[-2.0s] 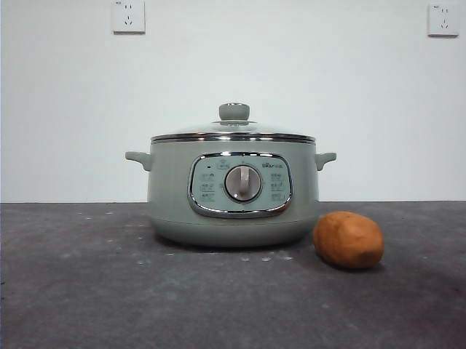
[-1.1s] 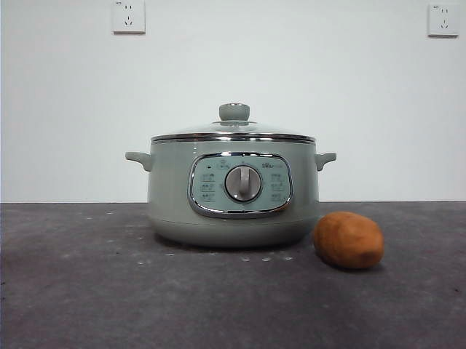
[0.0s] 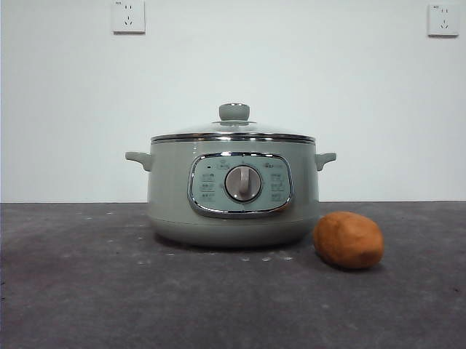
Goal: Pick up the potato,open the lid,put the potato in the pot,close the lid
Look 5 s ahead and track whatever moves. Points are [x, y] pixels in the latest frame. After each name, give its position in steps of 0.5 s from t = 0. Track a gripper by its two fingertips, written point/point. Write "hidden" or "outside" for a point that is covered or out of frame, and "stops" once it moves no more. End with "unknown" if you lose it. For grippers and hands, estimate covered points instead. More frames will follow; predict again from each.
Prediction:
orange-brown potato: [348, 240] [348, 240] [348, 240] [348, 240] [349, 241] [364, 203] [421, 15] [444, 2] hidden hidden hidden
left gripper: outside outside outside outside outside outside outside [189, 67]/[232, 45] [215, 121]/[257, 110] [218, 120]/[256, 113] [221, 120]/[250, 117]
right gripper: outside outside [388, 37]/[451, 87] [330, 189]/[398, 208] [325, 233]/[374, 235] [339, 199]/[389, 197] outside outside outside outside outside

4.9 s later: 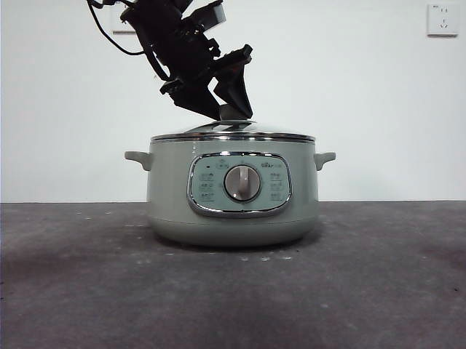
orange-brown potato: hidden hidden hidden [410, 2] [321, 35] [237, 122] hidden hidden hidden hidden hidden
glass pot lid with green knob: [233, 127] [233, 126] [224, 75] [143, 19] [65, 1] hidden hidden hidden [79, 7] [153, 48] [215, 95]
left gripper: [221, 120]/[250, 117] [220, 119]/[250, 116] [212, 61]/[243, 57] outside outside outside outside outside outside [151, 28]/[192, 25] [200, 78]/[234, 73]
right gripper: outside outside outside outside [282, 27]/[321, 48] [221, 116]/[256, 124] [220, 163]/[254, 169] [214, 117]/[256, 127] [239, 18]/[287, 24] outside outside

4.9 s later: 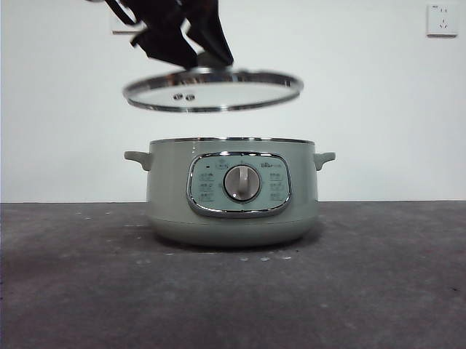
glass pot lid with green knob: [213, 87] [223, 122] [229, 121] [234, 124] [237, 127] [235, 127] stops
left gripper: [197, 68]/[232, 64] [211, 113]/[241, 109] [216, 110]/[246, 106] [221, 115]/[251, 111] [224, 118]/[254, 114] [222, 118]/[252, 115] [220, 119]/[250, 117] [219, 120]/[252, 117] [214, 100]/[251, 91] [210, 81]/[248, 69] outside

